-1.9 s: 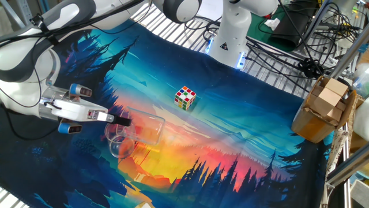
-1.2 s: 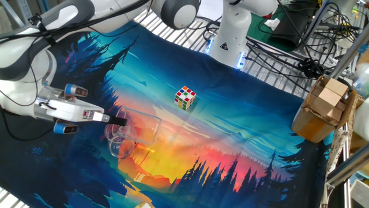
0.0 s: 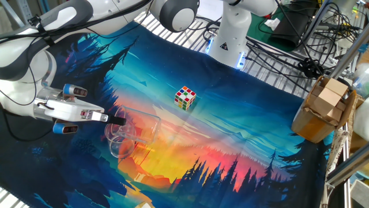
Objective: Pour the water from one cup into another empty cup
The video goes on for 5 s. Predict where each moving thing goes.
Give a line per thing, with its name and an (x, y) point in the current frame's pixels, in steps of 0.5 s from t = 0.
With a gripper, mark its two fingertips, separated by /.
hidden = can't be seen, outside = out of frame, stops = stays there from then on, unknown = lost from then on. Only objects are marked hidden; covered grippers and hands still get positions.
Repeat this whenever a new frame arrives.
clear plastic beaker: (138, 125) (138, 125) (138, 124) (138, 124) (138, 124) (138, 125) (137, 125) (137, 125) (141, 125) (146, 124) (150, 124)
gripper: (126, 123)/(125, 123) (126, 124)/(126, 124) (125, 123)/(125, 123) (125, 123)/(125, 123) (125, 123)/(125, 123) (125, 123)/(125, 123) (126, 124)/(125, 124) (127, 123)/(127, 123) (129, 124)/(129, 124) (134, 123)/(134, 123) (143, 122)/(143, 123)

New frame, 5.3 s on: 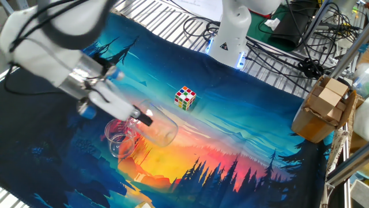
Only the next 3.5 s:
clear plastic beaker: (155, 124) (166, 125) (174, 128) (178, 132) (176, 138) (175, 143) (173, 148) (172, 152)
gripper: (153, 123)/(153, 123) (165, 124)/(165, 125) (180, 128)/(181, 128) (185, 133)/(186, 134) (186, 139)/(187, 140) (185, 144)/(186, 145) (183, 151)/(183, 152) (181, 155)/(182, 155)

